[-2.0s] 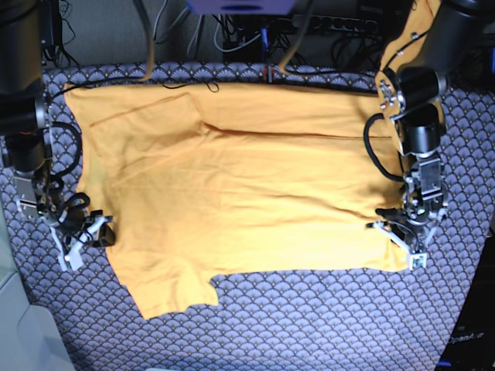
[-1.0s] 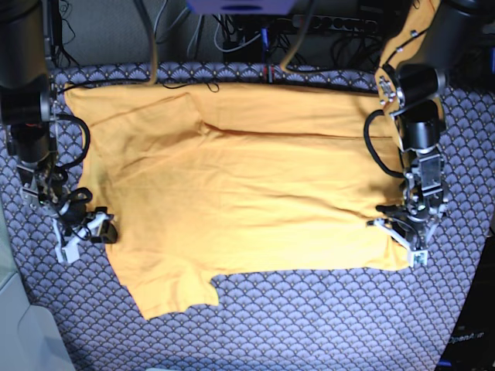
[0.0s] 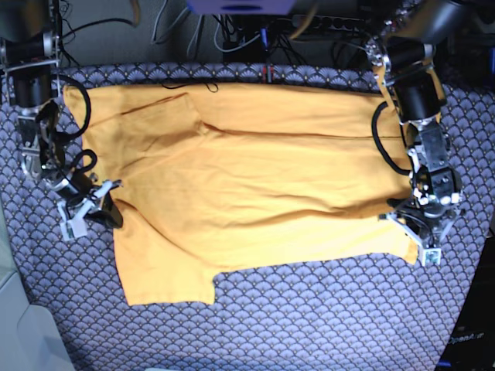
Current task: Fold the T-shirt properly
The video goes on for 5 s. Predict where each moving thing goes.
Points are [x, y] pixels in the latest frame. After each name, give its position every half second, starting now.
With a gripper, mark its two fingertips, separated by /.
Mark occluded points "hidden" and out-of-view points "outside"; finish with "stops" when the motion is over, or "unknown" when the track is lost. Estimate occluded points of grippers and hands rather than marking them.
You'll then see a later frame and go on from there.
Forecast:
yellow T-shirt: [242, 180] [245, 168] [245, 158] [246, 148] [246, 138] stops
robot's left gripper: [411, 234]/[410, 234] [419, 225]/[417, 225] [438, 197]/[436, 197] [439, 173]/[438, 173] [445, 149]/[444, 149] [444, 149]/[442, 149] [450, 145]/[434, 147] [464, 134]/[439, 138] stops
robot's right gripper: [123, 227]/[123, 227] [105, 201]/[104, 201] [97, 178]/[96, 179] [93, 158]/[92, 159] [90, 137]/[89, 138] [84, 128]/[83, 129] [88, 124]/[71, 129] [48, 136]/[31, 138] [94, 184]/[76, 193] [131, 201]/[115, 213] [144, 206]/[128, 217]

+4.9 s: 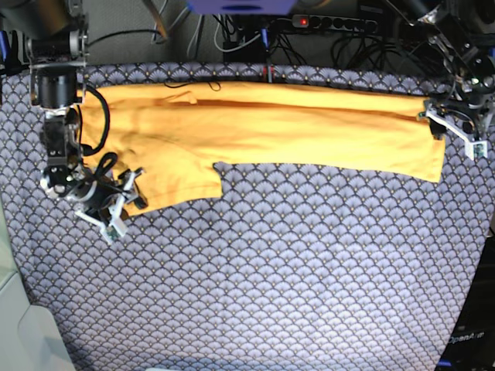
yellow T-shirt: [246, 135] [246, 135] [246, 135] [246, 136] [247, 135] [249, 133] [255, 130] [257, 129] stops
robot's left gripper: [463, 133]/[436, 136] [463, 133]/[436, 136] [462, 132]/[435, 136] [462, 132]/[435, 135] [461, 131]/[435, 135] [461, 131]/[434, 134] [462, 130]/[436, 133] [462, 129]/[435, 133] [465, 123]/[438, 125] stops
robot's right gripper: [146, 204]/[130, 214] [140, 206]/[124, 216] [138, 211]/[121, 222] [139, 212]/[123, 220] [129, 208]/[128, 209] [149, 188]/[148, 189] [149, 146]/[148, 148] [143, 117]/[142, 119] [133, 121]/[132, 123] [137, 114]/[136, 116] [142, 99]/[126, 117]

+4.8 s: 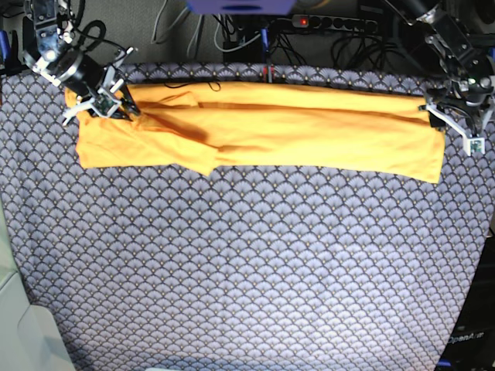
robot's left gripper: [465, 125]/[438, 127] [464, 125]/[437, 127] [464, 124]/[437, 126] [489, 139]/[460, 140] [492, 135]/[466, 137] [465, 151]/[439, 152] [465, 154]/[438, 154] [455, 158]/[429, 159] [477, 147]/[450, 148] [472, 146]/[445, 148] [472, 145]/[445, 147]
robot's right gripper: [139, 112]/[135, 116] [135, 86]/[117, 107] [80, 111]/[59, 128] [70, 153]/[47, 161] [84, 140]/[62, 145] [99, 130]/[77, 135] [106, 133]/[84, 139] stops

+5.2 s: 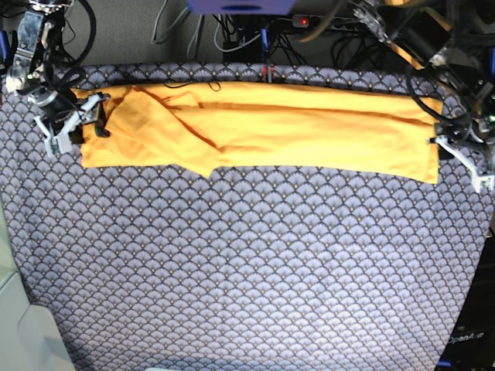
yellow T-shirt: [258, 128] [258, 128] [259, 128] [259, 128] [258, 129] [256, 129] [246, 128] [234, 128] [222, 130] [210, 131] [207, 129]
robot's left gripper: [468, 152]/[440, 154] [455, 159]/[427, 159] [449, 154]/[422, 155] [444, 145]/[419, 147] [426, 145]/[412, 147] [416, 147]/[413, 147] [389, 157]/[385, 156] [366, 153]/[362, 152] [286, 168]/[283, 166] [227, 159]/[224, 156] [214, 144]/[212, 141]
robot's right gripper: [109, 133]/[87, 139] [109, 133]/[87, 139] [113, 133]/[92, 140] [113, 134]/[92, 141] [114, 134]/[92, 141] [114, 134]/[92, 141] [119, 134]/[97, 141] stops

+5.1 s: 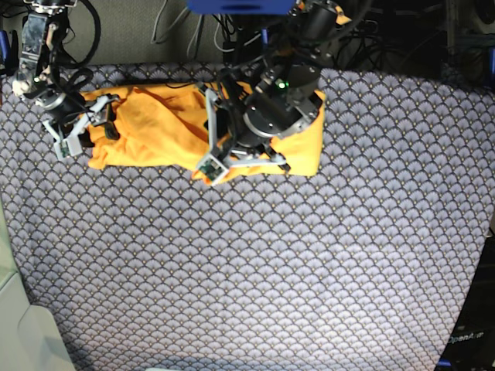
robot's left gripper: [219, 147]/[211, 139] [246, 159]/[224, 140] [299, 142]/[277, 130] [313, 140]/[291, 128] [313, 140]/[291, 128] [313, 140]/[291, 129] [314, 140]/[292, 129] [314, 139]/[292, 127] [314, 137]/[292, 125] [315, 140]/[292, 129] [339, 180]/[314, 171]
robot's right gripper: [120, 134]/[98, 142] [118, 134]/[96, 142] [112, 135]/[90, 144] [108, 137]/[85, 149] [98, 144]/[75, 156] [108, 139]/[85, 149] [113, 129]/[92, 136] [108, 129]/[86, 137] [107, 125]/[87, 132] [109, 127]/[106, 128] [111, 139]/[108, 141]

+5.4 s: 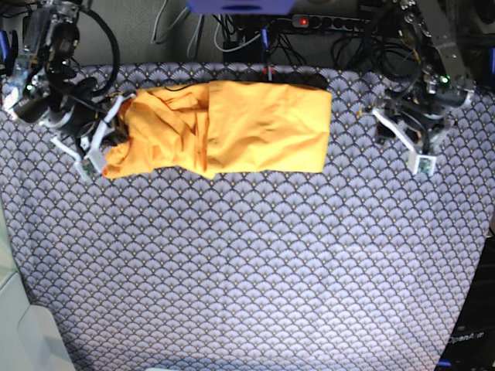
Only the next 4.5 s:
yellow T-shirt: [220, 128] [244, 127] [257, 127] [266, 128] stops
robot's left gripper: [400, 145]/[376, 142] [426, 117]/[405, 115] [415, 123]/[394, 123] [410, 123]/[389, 121] [408, 121]/[388, 120] [409, 120]/[388, 120] [424, 106]/[403, 104] [429, 106]/[407, 102] [425, 96]/[404, 91] [380, 93]/[370, 87]
robot's right gripper: [127, 138]/[124, 140] [189, 127]/[186, 129] [263, 126]/[260, 129] [293, 126]/[291, 129] [307, 120]/[305, 123] [328, 101]/[313, 130] [268, 113]/[250, 143] [292, 117]/[276, 143] [294, 138]/[279, 162] [257, 159]/[243, 185]

